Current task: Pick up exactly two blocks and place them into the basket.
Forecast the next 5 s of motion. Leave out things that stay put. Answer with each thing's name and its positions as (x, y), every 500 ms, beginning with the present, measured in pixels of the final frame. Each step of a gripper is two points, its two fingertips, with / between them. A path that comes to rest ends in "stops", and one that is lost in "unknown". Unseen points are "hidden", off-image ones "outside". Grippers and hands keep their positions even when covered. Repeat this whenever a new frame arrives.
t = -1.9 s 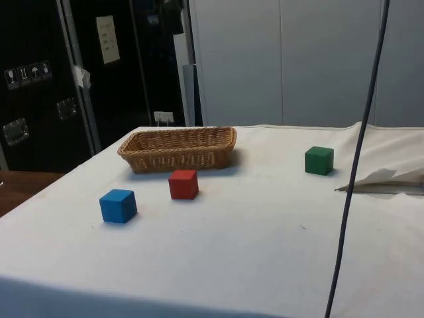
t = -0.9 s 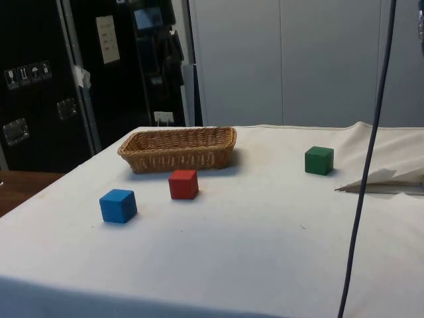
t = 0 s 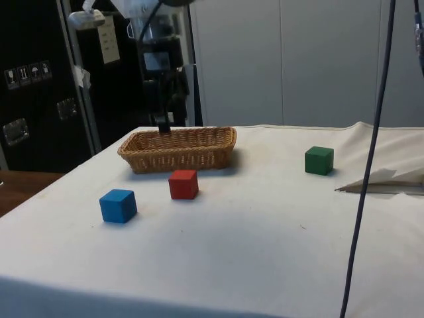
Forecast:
red cube: (184, 185) (184, 185) (184, 185) (184, 185) (183, 184) (183, 180) (182, 176) (177, 155) (168, 133) (151, 120) (136, 119)
robot gripper: (165, 133)/(181, 119) (169, 154)/(184, 138) (171, 175)/(184, 156) (175, 182)/(187, 163) (177, 190)/(189, 170) (176, 188)/(188, 170) (176, 186)/(186, 170) (170, 166)/(181, 152) (161, 143)/(172, 130) (144, 130)/(157, 118) (129, 129)/(143, 118)

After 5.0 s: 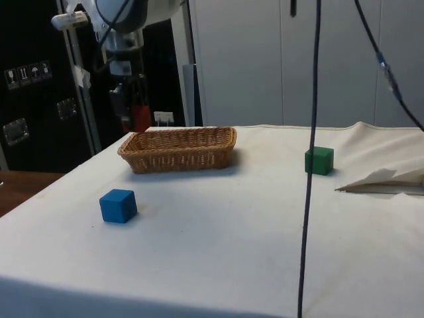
red cube: (136, 119) (137, 123) (144, 140) (146, 144) (144, 149) stops
robot gripper: (129, 129)/(143, 118) (130, 134)/(143, 123) (136, 148)/(149, 137) (139, 150)/(152, 139) (135, 148)/(150, 136) (127, 139)/(143, 127) (117, 132)/(134, 120) (106, 135)/(125, 123) (101, 148)/(120, 133) (98, 160)/(118, 144) (99, 171)/(121, 154)

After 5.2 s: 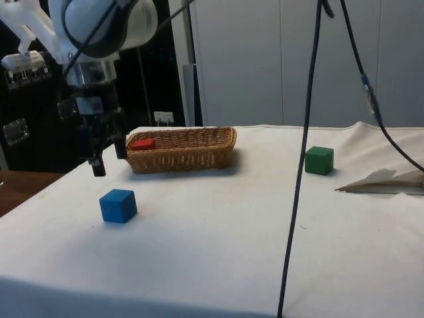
blue cube: (119, 206) (119, 206) (115, 207) (115, 207) (115, 207) (115, 207) (115, 207) (114, 207) (113, 208) (123, 184) (137, 159)
robot gripper: (100, 176)/(123, 158) (101, 198)/(126, 180) (95, 215)/(119, 193) (92, 205)/(118, 186) (93, 199)/(118, 181) (97, 200)/(119, 182) (96, 212)/(118, 192) (101, 221)/(120, 200) (105, 219)/(119, 202) (117, 195)/(129, 179) (131, 170)/(142, 155)

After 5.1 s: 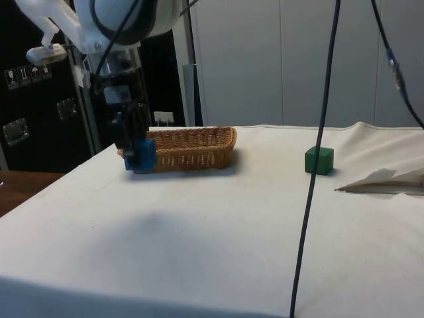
blue cube: (140, 154) (147, 136) (155, 126) (166, 125) (171, 128) (174, 127) (183, 132) (187, 138) stops
robot gripper: (134, 165)/(144, 150) (142, 146)/(151, 133) (151, 136)/(159, 124) (163, 134)/(169, 123) (169, 136)/(174, 124) (170, 134)/(176, 124) (180, 138)/(185, 129) (184, 144)/(190, 135) (185, 146)/(191, 134) (180, 131)/(186, 121) (168, 123)/(175, 112)

